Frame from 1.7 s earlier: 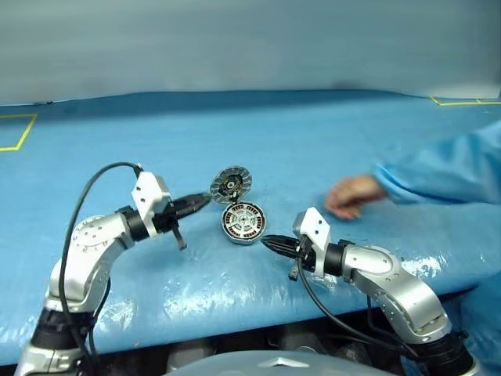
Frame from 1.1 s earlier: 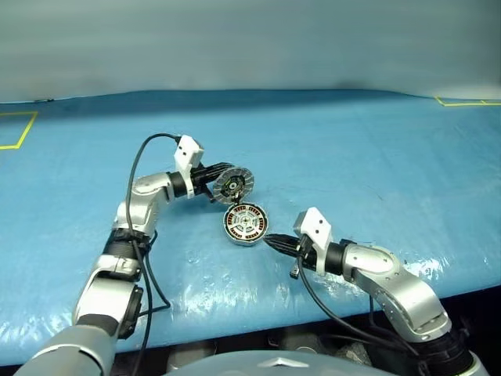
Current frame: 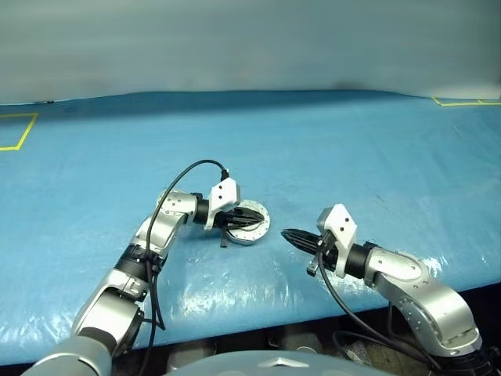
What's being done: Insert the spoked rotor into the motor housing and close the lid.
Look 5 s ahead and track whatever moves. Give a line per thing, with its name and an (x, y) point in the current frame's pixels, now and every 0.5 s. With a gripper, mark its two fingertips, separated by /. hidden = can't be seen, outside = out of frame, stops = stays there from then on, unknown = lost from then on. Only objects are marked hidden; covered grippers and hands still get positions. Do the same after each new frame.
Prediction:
round silver motor lid: (247, 220) (246, 219) (245, 219) (243, 219) (239, 219) (237, 217) (238, 217) (239, 217) (239, 216) (240, 219) (242, 220)
round metal motor housing: (247, 224) (246, 224) (245, 224) (242, 224) (239, 223) (238, 221) (238, 220) (239, 220) (239, 220) (240, 222) (242, 223)
left gripper: (264, 216)/(263, 219) (246, 225)/(246, 228) (228, 233)/(229, 236) (221, 237)/(222, 240) (222, 236)/(223, 240) (220, 237)/(221, 240) (220, 237)/(221, 240) (221, 237)/(223, 240) (223, 236)/(224, 239) (225, 236)/(226, 239) (227, 235)/(228, 238)
right gripper: (281, 233)/(283, 230) (263, 231)/(271, 218) (244, 230)/(258, 205) (234, 230)/(248, 204) (230, 228)/(242, 205) (228, 226)/(241, 202) (230, 225)/(243, 202) (231, 225)/(244, 202) (230, 224)/(244, 203) stops

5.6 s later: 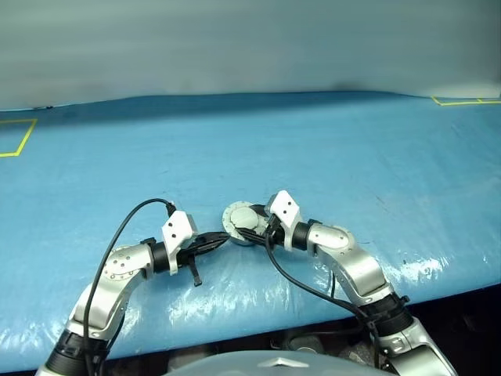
round silver motor lid: (245, 221) (248, 215) (251, 211) (250, 210) (249, 209) (246, 210) (245, 211) (245, 213) (247, 219) (249, 224) (252, 225)
round metal motor housing: (245, 225) (248, 220) (251, 216) (250, 215) (249, 215) (246, 215) (245, 215) (245, 217) (247, 223) (249, 228) (252, 229)
left gripper: (229, 233)/(230, 237) (230, 233)/(231, 236) (233, 234)/(234, 237) (233, 234)/(234, 237) (233, 233)/(234, 237) (232, 231)/(233, 234) (229, 227)/(231, 230) (230, 226)/(231, 229) (233, 227)/(235, 230) (237, 228)/(238, 230) (239, 226)/(241, 229)
right gripper: (235, 229)/(250, 206) (237, 222)/(253, 202) (240, 217)/(258, 199) (239, 216)/(256, 198) (238, 216)/(255, 198) (235, 216)/(253, 198) (233, 216)/(253, 200) (234, 219)/(253, 202) (237, 225)/(254, 206) (240, 232)/(255, 210) (239, 231)/(256, 209)

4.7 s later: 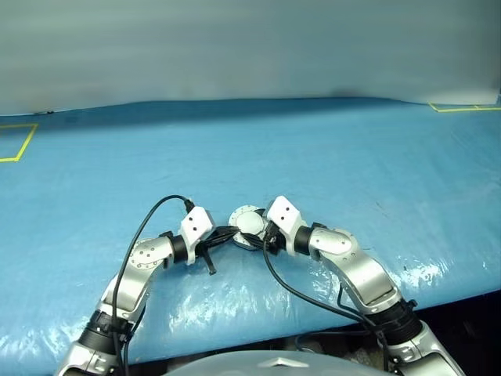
round silver motor lid: (250, 226) (253, 224) (255, 223) (255, 223) (255, 223) (250, 220) (243, 219) (234, 206) (224, 198) (217, 199) (217, 198)
round metal motor housing: (250, 230) (253, 228) (255, 228) (255, 227) (255, 227) (251, 223) (243, 221) (235, 209) (225, 200) (218, 201) (218, 201)
left gripper: (238, 227)/(240, 230) (240, 225)/(241, 229) (242, 225)/(242, 228) (243, 225)/(243, 227) (243, 225)/(243, 227) (236, 224)/(236, 227) (229, 234)/(231, 237) (204, 214)/(214, 217) (195, 204)/(210, 205) (208, 201)/(225, 197) (223, 201)/(232, 195)
right gripper: (241, 233)/(256, 211) (238, 230)/(257, 208) (246, 226)/(260, 212) (267, 221)/(268, 226) (261, 217)/(264, 223) (262, 212)/(264, 219) (254, 210)/(256, 215) (248, 198)/(250, 204) (239, 188)/(241, 195) (232, 190)/(235, 196) (233, 188)/(235, 194)

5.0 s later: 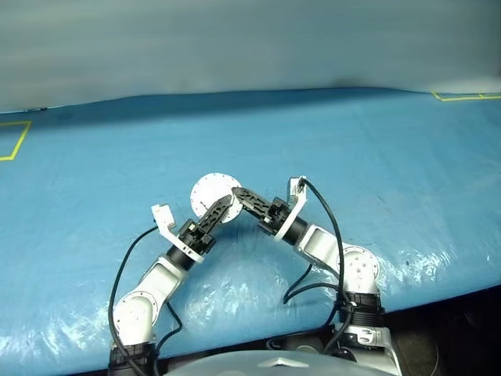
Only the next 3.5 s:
round silver motor lid: (217, 198) (217, 194) (197, 188) (168, 173) (166, 185) (158, 187) stops
round metal motor housing: (218, 201) (218, 197) (198, 191) (170, 176) (167, 190) (160, 192) stops
left gripper: (223, 201)/(232, 195) (225, 196)/(232, 191) (206, 189)/(211, 184) (179, 175)/(182, 168) (168, 188)/(173, 181) (140, 184)/(149, 180) (164, 179)/(196, 183) (166, 206)/(200, 205)
right gripper: (233, 188)/(235, 194) (233, 185)/(234, 190) (231, 187)/(233, 193) (234, 186)/(238, 193) (236, 190)/(240, 197) (233, 197)/(240, 201) (244, 199)/(265, 193) (273, 201)/(301, 196)

